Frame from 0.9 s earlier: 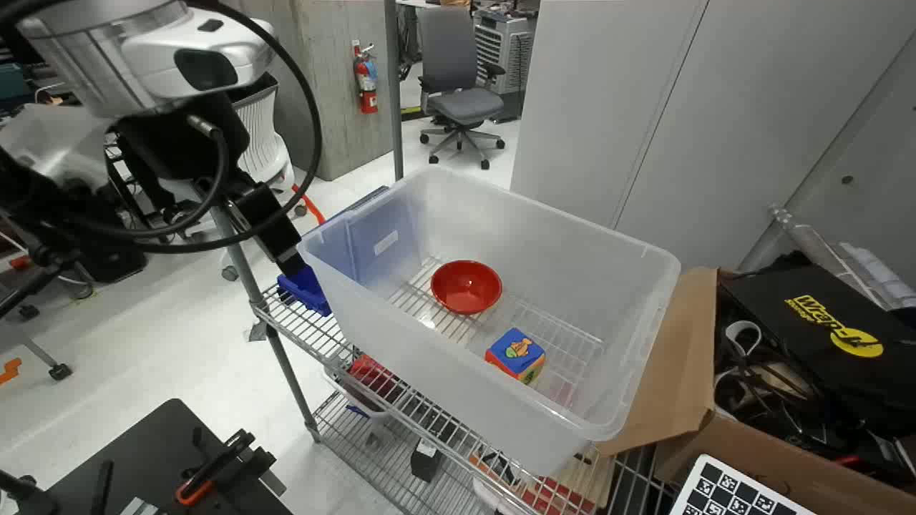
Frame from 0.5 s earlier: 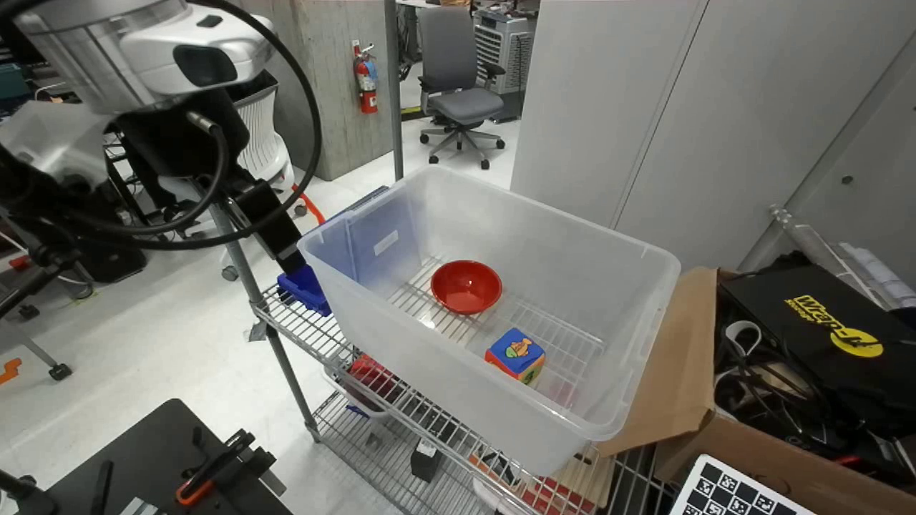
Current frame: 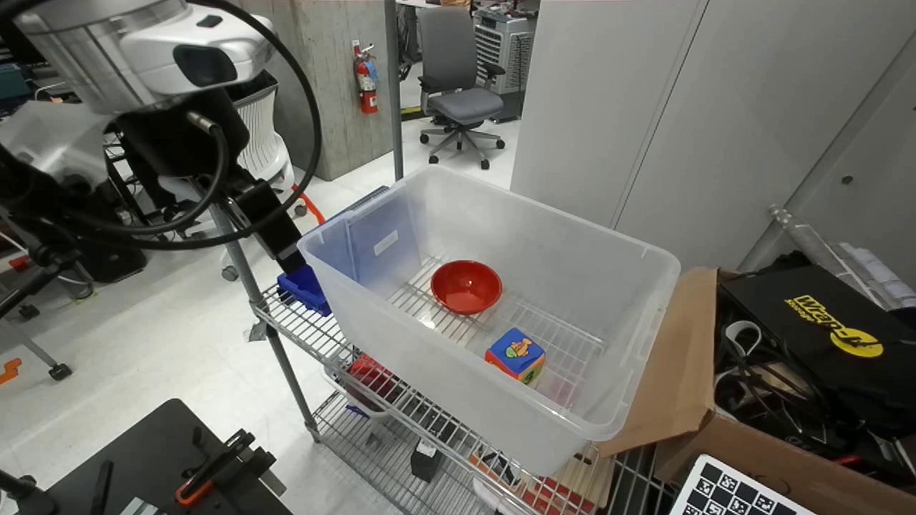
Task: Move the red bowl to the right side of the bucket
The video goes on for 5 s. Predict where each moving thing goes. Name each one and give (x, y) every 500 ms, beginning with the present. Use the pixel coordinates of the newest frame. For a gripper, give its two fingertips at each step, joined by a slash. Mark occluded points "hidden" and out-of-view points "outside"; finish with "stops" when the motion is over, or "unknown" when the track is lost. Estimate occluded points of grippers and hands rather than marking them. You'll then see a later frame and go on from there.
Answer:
red bowl: (465, 288) (465, 288) (465, 288) (465, 288) (465, 288) (465, 288) (465, 288) (467, 289) (476, 292) (494, 300) (493, 288)
gripper: (297, 266)/(256, 233) (297, 266)/(256, 233) (318, 219)/(276, 189) (425, 167)/(384, 138) (481, 213)/(450, 181) (483, 261)/(459, 232) (462, 285)/(438, 259) (445, 316)/(419, 295) (457, 315)/(431, 302) (467, 305)/(458, 302) (465, 289)/(463, 289)

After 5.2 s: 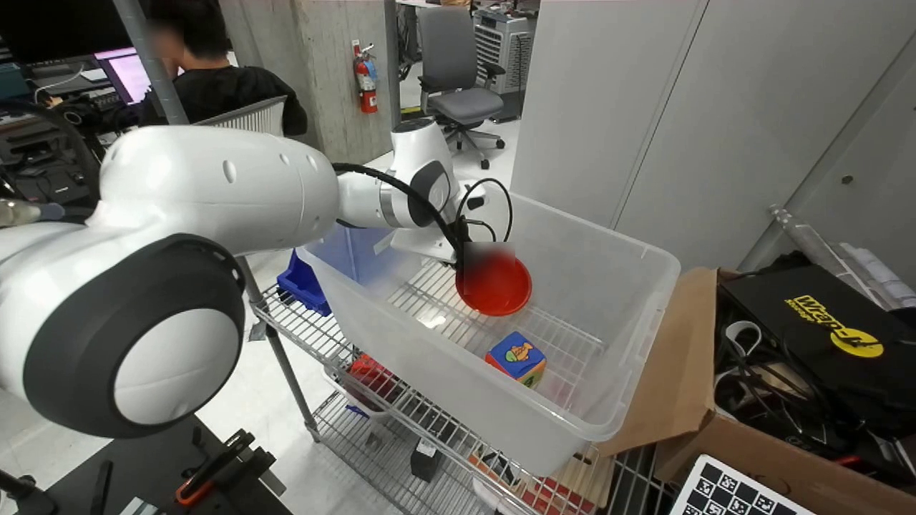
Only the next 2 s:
red bowl: (492, 283) (538, 314) (551, 326) (556, 332) (561, 338)
gripper: (467, 278)/(465, 278) (507, 301)/(505, 300) (534, 321)/(532, 320) (535, 324)/(533, 324) (533, 322)/(526, 316)

